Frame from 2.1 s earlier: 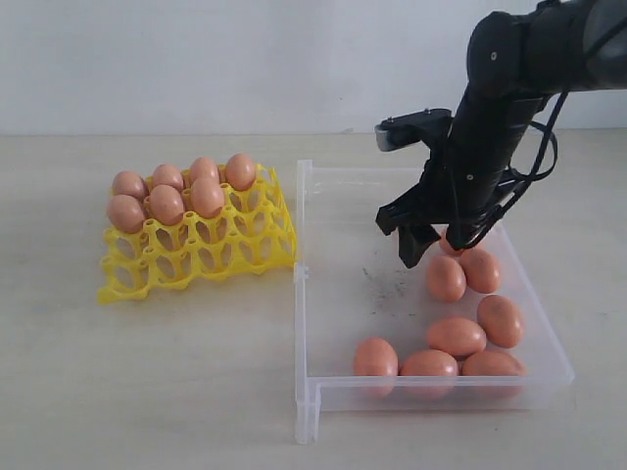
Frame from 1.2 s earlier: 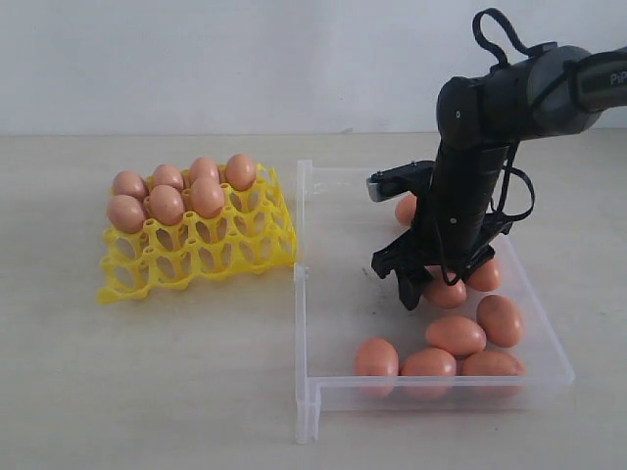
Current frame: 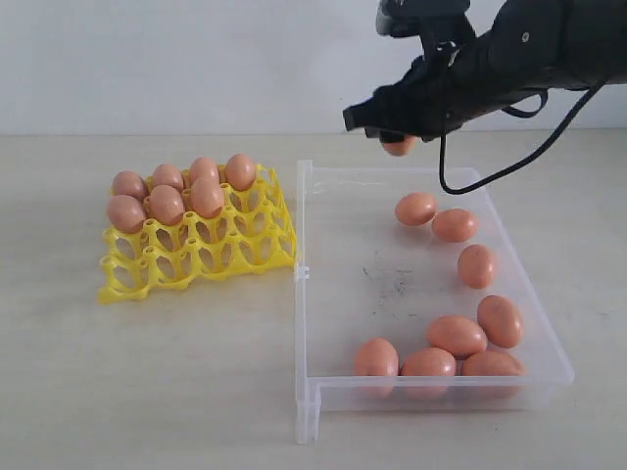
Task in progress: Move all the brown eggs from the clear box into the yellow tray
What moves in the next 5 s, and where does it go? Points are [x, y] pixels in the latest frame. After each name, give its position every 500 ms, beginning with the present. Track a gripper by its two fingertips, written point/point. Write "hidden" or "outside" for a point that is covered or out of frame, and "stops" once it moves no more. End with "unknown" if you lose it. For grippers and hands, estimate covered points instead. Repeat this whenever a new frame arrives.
brown egg: [398, 138] [311, 106] [252, 136] [235, 161] [236, 168] [237, 176] [236, 186] stops
robot's right gripper: [365, 127]/[400, 120] [272, 77]/[308, 69] [207, 156]/[233, 144] [214, 172]/[239, 161] [218, 175]/[242, 164] [219, 178]/[243, 165] [216, 187]/[240, 171] [213, 173]/[250, 154] [303, 72]/[305, 71] [431, 179]/[431, 179] [450, 233]/[459, 206]

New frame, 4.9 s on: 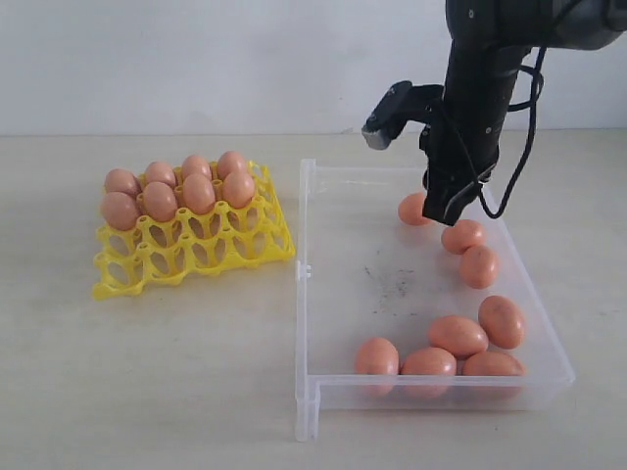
brown egg: [462, 236] [462, 236] [462, 236] [447, 224] [342, 160] [159, 109] [170, 147] [181, 185] [199, 206] [230, 201] [261, 195]
brown egg: [418, 209] [418, 209] [418, 210] [416, 209] [410, 203] [404, 210] [414, 210] [425, 211] [434, 210] [442, 207] [450, 204]
robot's right gripper: [442, 217]/[449, 203] [458, 245]/[461, 210] [452, 255]/[451, 221] [447, 250]/[455, 220] [324, 159]/[351, 147] [96, 149]/[122, 120] [165, 188]/[196, 167] [22, 169]/[62, 159] [175, 130]/[213, 118] [151, 255]/[183, 231] [221, 195]/[254, 182]

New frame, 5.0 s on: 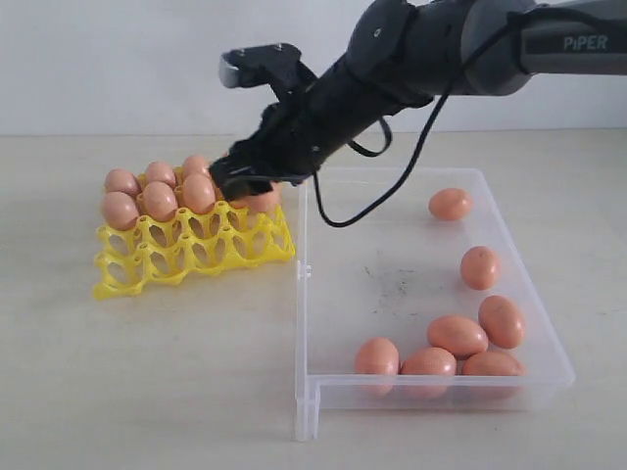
brown egg: [238, 189] hidden hidden hidden hidden [242, 179] [245, 176] stops
brown egg: [261, 195] hidden [116, 140] [144, 203] [105, 222] [122, 221] [132, 221] [136, 221] stops
brown egg: [450, 204] [457, 211] [461, 212] [461, 212] hidden hidden hidden hidden hidden [461, 212] [461, 212]
yellow egg tray: [194, 229] [194, 229] [194, 229] [194, 229] [194, 229] [199, 222] [203, 217] stops
robot's right gripper: [221, 195]/[254, 182] [128, 149]/[169, 128] [83, 148]/[119, 124] [118, 208]/[144, 190] [78, 227]/[104, 207] [94, 225]/[122, 207] [102, 222]/[134, 207] [102, 180]/[142, 169] [80, 164]/[83, 163] [78, 168]/[78, 168] outside

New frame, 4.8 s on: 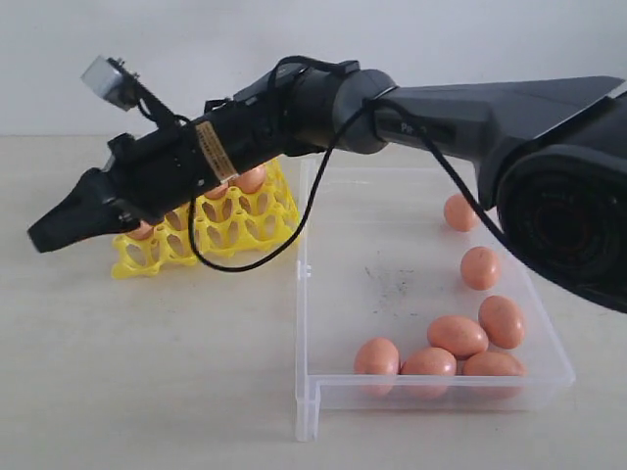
brown egg: [458, 336] [458, 336] [458, 336] [458, 336] [458, 336] [458, 336] [458, 336] [457, 339] [461, 352] stops
brown egg: [429, 372] [429, 372] [429, 372] [429, 372] [429, 372] [429, 372] [429, 372] [429, 373] [419, 371] [416, 360] [418, 347]
brown egg: [376, 366] [376, 366] [376, 366] [376, 366] [376, 366] [376, 366] [376, 366] [374, 365] [362, 365] [362, 364] [375, 364]
brown egg: [494, 374] [494, 374] [494, 374] [494, 374] [494, 374] [494, 374] [494, 374] [495, 374] [507, 373] [512, 373] [512, 373]
robot's right gripper: [34, 235]/[34, 235] outside outside outside outside outside [486, 274]/[486, 274] [454, 319]/[463, 282] [465, 334]/[471, 278] [443, 378]/[448, 320] [423, 347]/[440, 295]

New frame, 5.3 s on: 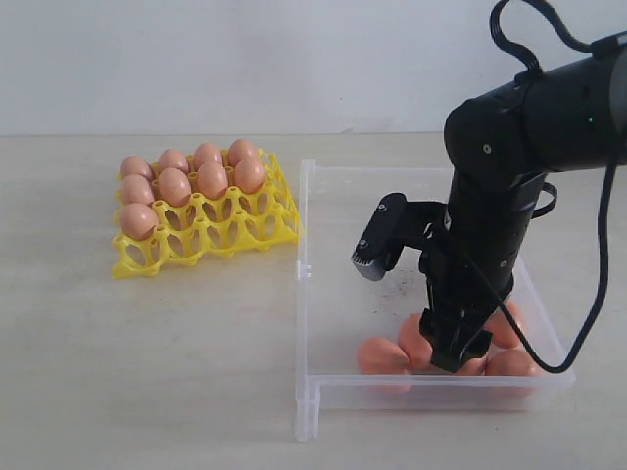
brown egg: hidden hidden hidden [480, 268] [480, 268] hidden hidden [479, 269] [474, 272] [467, 278] [469, 273]
brown egg: [463, 357] [464, 355] [464, 354] [456, 345] [458, 341] [464, 346] [464, 350] [464, 349] [464, 349] [461, 345] [455, 340]
brown egg: [419, 341] [420, 340] [421, 340] [405, 331] [390, 323] [406, 321] [429, 316] [430, 310] [429, 310] [427, 309] [428, 305]
robot's right gripper: [447, 361]/[462, 307] [451, 381]/[478, 332] [442, 374]/[464, 324] [438, 345]/[452, 292] [399, 312]/[425, 265] [452, 353]/[451, 296] [466, 276]/[483, 246] [450, 287]/[499, 257] [445, 285]/[495, 261] [438, 290]/[483, 261] [456, 300]/[487, 259]

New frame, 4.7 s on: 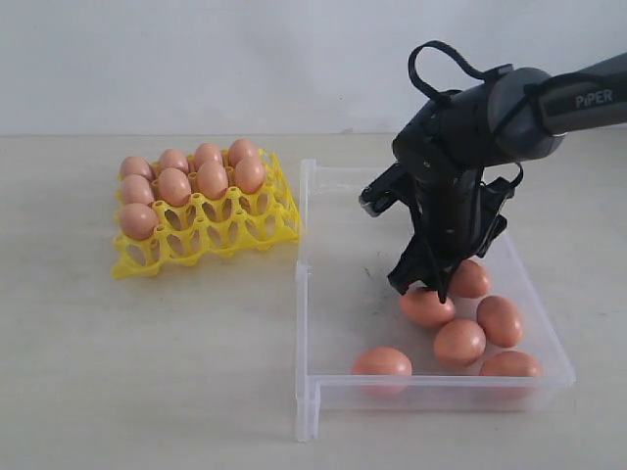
brown egg: [467, 278] [470, 269] [475, 265] [487, 262] hidden hidden hidden hidden hidden hidden [406, 250]
brown egg: [500, 321] [500, 321] [497, 321] [511, 321] [503, 319] [498, 316] [495, 319] [488, 328] [491, 327] [496, 325] [505, 323]
brown egg: [459, 343] [453, 338] [457, 339] [466, 346] [462, 341] [463, 338] [462, 356] [456, 354] [459, 353] [464, 353] [467, 355]
brown egg: [427, 306] [428, 305] [430, 308] [442, 311] [440, 307] [435, 304] [436, 319] [433, 315] [434, 315] [437, 316] [447, 318]
brown egg: [382, 370] [382, 370] [384, 370] [386, 361] [385, 352] [383, 339] [378, 313] [379, 295] [378, 299] [379, 308] [402, 324]
robot's right gripper: [439, 291]/[477, 256] [463, 304]/[489, 262] [477, 301]/[493, 256] [492, 295]/[495, 240] [491, 300]/[488, 257] [417, 302]/[433, 263] [416, 309]/[438, 261] [418, 307]/[430, 258] [412, 297]/[428, 261] [363, 220]/[396, 197] [379, 274]/[410, 251]

